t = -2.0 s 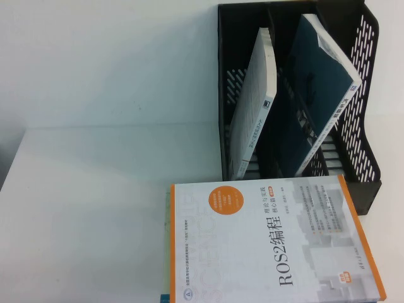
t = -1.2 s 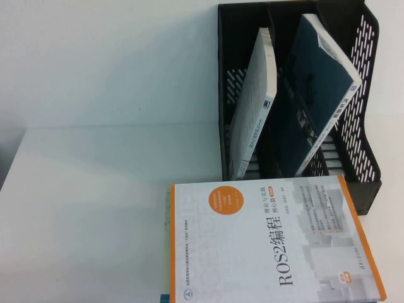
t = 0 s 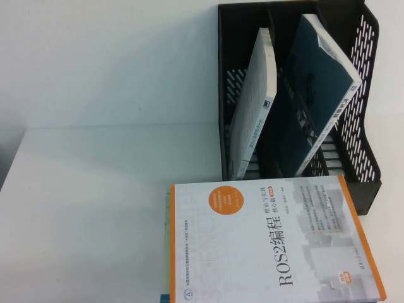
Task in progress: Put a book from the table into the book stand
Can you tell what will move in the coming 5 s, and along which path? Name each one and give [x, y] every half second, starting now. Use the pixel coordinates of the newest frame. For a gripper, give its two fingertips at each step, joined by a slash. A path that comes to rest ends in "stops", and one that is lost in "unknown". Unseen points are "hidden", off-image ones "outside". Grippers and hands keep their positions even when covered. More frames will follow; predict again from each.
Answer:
robot's left gripper: outside outside outside outside outside outside outside outside [17, 209]/[17, 209] [135, 235]/[135, 235] [152, 228]/[154, 227]
robot's right gripper: outside outside outside outside outside outside outside outside outside outside [374, 245]/[374, 245]

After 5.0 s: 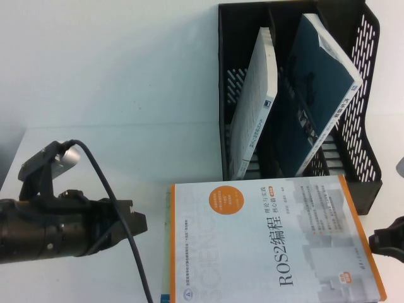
white and orange ROS2 book: [273, 243] [263, 241] [249, 241] [239, 242] [232, 243] [226, 245] [216, 246] [206, 242] [182, 213] [158, 156] [174, 115]
thin light grey book: [254, 105] [254, 105] [254, 105] [254, 105] [254, 105] [254, 105] [254, 105] [254, 105] [254, 105] [244, 97] [250, 99]
robot's left gripper: [152, 228]/[154, 227] [144, 212]/[166, 199] [108, 208]/[119, 186] [124, 237]/[133, 209] [160, 237]/[169, 209] [160, 246]/[171, 219] [159, 256]/[171, 230] [161, 251]/[167, 239] [143, 209]/[145, 204] [128, 141]/[131, 136] [155, 79]/[159, 75]
robot's right gripper: [374, 245]/[374, 245] [359, 231]/[359, 231] [340, 235]/[341, 235] [333, 234]/[334, 234] [327, 235]/[328, 235] [323, 235]/[324, 235] [314, 239]/[314, 239] [300, 240]/[300, 240] [325, 243]/[326, 243] [379, 189]/[379, 188] [357, 105]/[358, 105]

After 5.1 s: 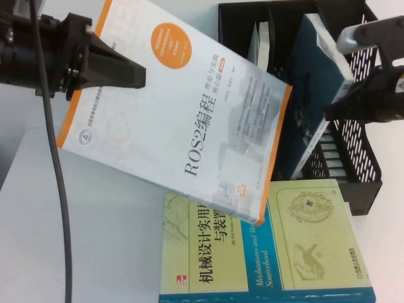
white and orange ROS2 book: [179, 107] [167, 119] [182, 87] [309, 32] [350, 39] [308, 56] [274, 37] [307, 41] [322, 64] [322, 82] [324, 95]
dark blue book: [311, 94] [284, 94] [295, 94] [308, 95] [309, 96] [288, 97] [278, 96] stops
robot's left gripper: [153, 84]/[157, 80] [147, 95]/[152, 91] [151, 46]/[155, 40] outside outside [288, 15]/[296, 12] outside outside [323, 29]/[332, 25] [328, 59]/[337, 56] [333, 82]/[341, 79]
robot's right gripper: [345, 105]/[345, 105] [311, 77]/[312, 77] outside outside outside outside outside outside outside outside outside

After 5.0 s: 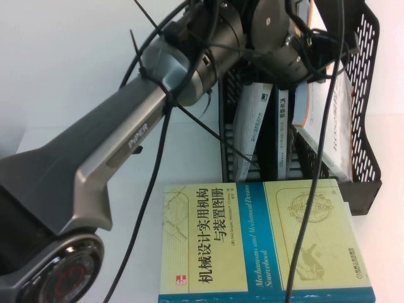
white and orange ROS2 book: [324, 95] [328, 104] [323, 110] [322, 109] [322, 107] [322, 105] [324, 100] [350, 96] [354, 93] [348, 92] [345, 93]
robot's left gripper: [333, 82]/[341, 79] [341, 46]/[378, 35] outside outside outside outside outside outside outside outside outside
robot's right gripper: outside outside outside [342, 172]/[342, 171] [300, 164]/[337, 141] [279, 162]/[311, 144] [297, 150]/[306, 143] [377, 99]/[386, 97] [385, 74]/[393, 74] [373, 52]/[381, 54] [364, 43]/[383, 46]

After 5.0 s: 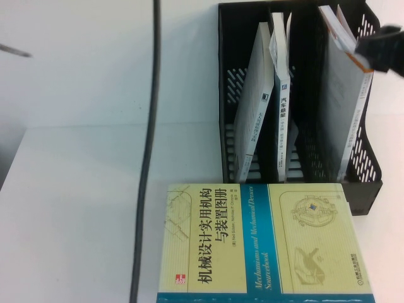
robot's left gripper: outside outside outside [110, 111]/[110, 111] [112, 109]/[112, 110] [112, 111]/[112, 111] outside outside outside stops
robot's right gripper: [364, 43]/[383, 46] outside outside outside outside outside outside outside outside outside outside

